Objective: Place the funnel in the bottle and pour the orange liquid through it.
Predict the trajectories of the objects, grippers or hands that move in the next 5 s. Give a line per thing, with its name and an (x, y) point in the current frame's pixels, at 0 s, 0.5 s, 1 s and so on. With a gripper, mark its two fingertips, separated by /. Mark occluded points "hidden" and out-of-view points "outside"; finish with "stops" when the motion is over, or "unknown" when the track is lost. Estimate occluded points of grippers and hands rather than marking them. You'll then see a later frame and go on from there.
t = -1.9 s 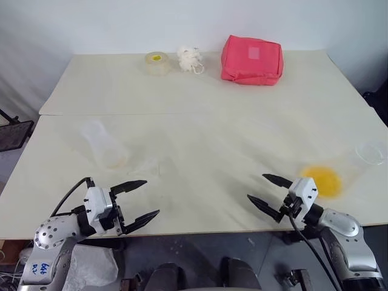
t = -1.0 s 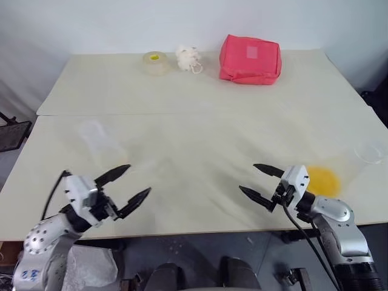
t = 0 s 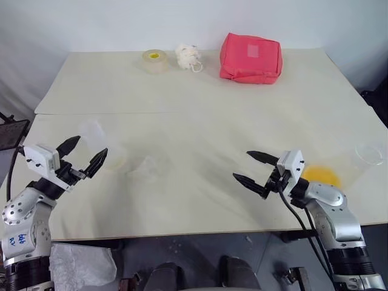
small translucent conical flask: (105, 146) (105, 146) (128, 125) (183, 123) (221, 146) (230, 152) stops
left gripper: (81, 136)/(108, 148) (92, 129)/(111, 137) (125, 104)/(140, 116) (186, 104)/(196, 121) (226, 128)/(232, 145) (232, 135)/(237, 158) (200, 119)/(209, 145) (137, 134)/(153, 154) (102, 161)/(126, 177) (114, 161)/(140, 176) (133, 162)/(161, 175)
right gripper: (246, 152)/(233, 173) (248, 153)/(233, 175) (252, 153)/(237, 176) (258, 154)/(244, 178) (268, 156)/(253, 180) (270, 156)/(254, 179) (271, 157)/(256, 181) (270, 158)/(257, 184) (262, 164)/(257, 195) (255, 165)/(253, 199) (253, 165)/(250, 197)

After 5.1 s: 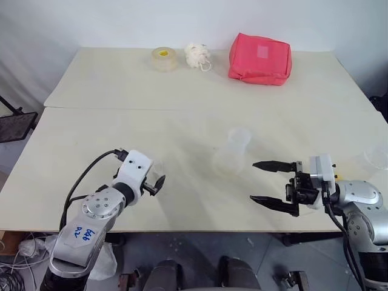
clear funnel: (148, 167) (144, 165) (135, 160) (127, 155) (115, 153) (103, 156) (101, 162) (99, 168) (99, 178) (99, 188) (100, 183)
left gripper: (137, 162)/(166, 175) (136, 164)/(153, 170) (131, 167)/(141, 169) (122, 160)/(151, 168) (100, 156)/(136, 164) (90, 156)/(119, 164) (89, 167)/(118, 176) (83, 171)/(111, 178) (89, 172)/(112, 178) (101, 175)/(106, 176) (101, 164)/(105, 165)
right gripper: (252, 165)/(250, 196) (252, 164)/(249, 195) (251, 163)/(248, 193) (250, 160)/(246, 190) (249, 159)/(246, 190) (249, 159)/(245, 189) (248, 159)/(244, 189) stops

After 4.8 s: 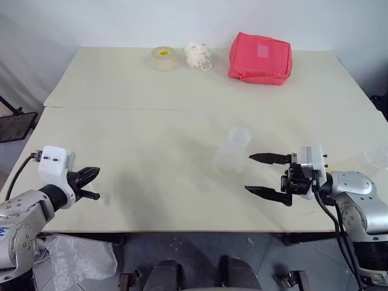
clear funnel: (96, 184) (106, 180) (124, 176) (123, 181) (121, 187) (120, 190) (119, 186) (124, 153) (153, 124) (194, 109) (222, 112)
left gripper: (96, 167)/(101, 168) (108, 160)/(112, 160) (119, 154)/(123, 155) (115, 168)/(125, 169) (111, 181)/(127, 183) (111, 191)/(127, 193) (116, 185)/(121, 186) (122, 155)/(126, 157) (153, 128)/(156, 130) (195, 112)/(198, 116) (220, 115)/(221, 119)
right gripper: (249, 156)/(244, 186) (249, 155)/(245, 186) (249, 156)/(246, 186) (249, 155)/(246, 185) (249, 154)/(246, 184) (249, 153)/(246, 183) (249, 151)/(246, 181) (245, 146)/(243, 179) (250, 138)/(243, 170) (263, 129)/(247, 158) (269, 129)/(250, 155)

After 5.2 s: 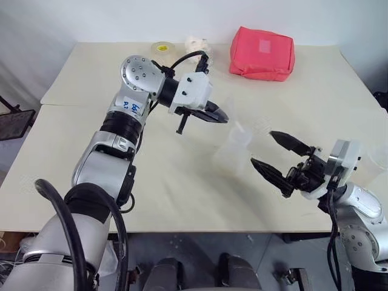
clear funnel: (229, 115) (234, 120) (239, 124) (244, 129) stops
large clear plastic bottle: (343, 170) (343, 170) (343, 170) (343, 170) (343, 170) (343, 170) (343, 170) (343, 170) (343, 170) (330, 155) (308, 130)
left gripper: (228, 118)/(228, 122) (232, 126)/(231, 129) (234, 129)/(230, 135) (248, 110)/(226, 139) (209, 82)/(209, 116) (180, 135)/(184, 158) (190, 142)/(193, 167) (193, 145)/(197, 171) (193, 145)/(198, 170) (194, 141)/(198, 167) (195, 135)/(198, 164)
right gripper: (269, 132)/(250, 158) (274, 139)/(256, 165) (276, 141)/(256, 166) (276, 141)/(256, 166) (292, 142)/(270, 166) (343, 154)/(313, 168) (380, 149)/(352, 159) (387, 144)/(353, 154) (387, 141)/(354, 147) (359, 128)/(331, 136) (318, 104)/(294, 121)

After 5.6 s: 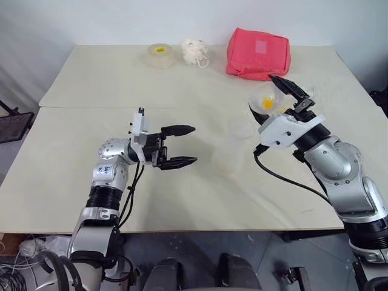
large clear plastic bottle: (282, 100) (281, 87) (283, 81) (285, 77) (284, 74) (281, 72) (280, 69) (281, 66) (278, 64) (277, 62) (281, 65)
right gripper: (269, 75)/(249, 103) (253, 81)/(244, 108) (249, 84)/(245, 107) (249, 85)/(246, 105) (246, 86)/(245, 105) (242, 89)/(243, 106) (241, 89)/(243, 106) (242, 88)/(244, 105) (239, 89)/(242, 105) (239, 89)/(242, 104) (252, 82)/(249, 99)

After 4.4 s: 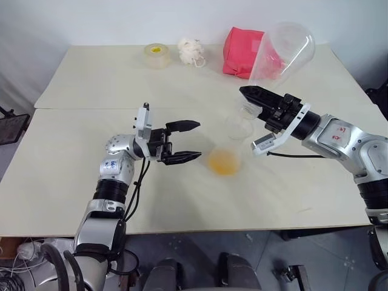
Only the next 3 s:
large clear plastic bottle: (278, 62) (276, 61) (300, 81) (320, 114) (327, 131) stops
left gripper: (201, 124)/(202, 153) (199, 124)/(201, 153) (202, 123)/(204, 151) (201, 120)/(205, 147) (198, 119)/(204, 142) (194, 120)/(202, 141) (192, 124)/(200, 144)
right gripper: (239, 89)/(242, 104) (238, 89)/(241, 104) (304, 55)/(278, 78) (351, 79)/(319, 90) (369, 91)/(336, 96) (376, 72)/(340, 77) (362, 62)/(325, 75)

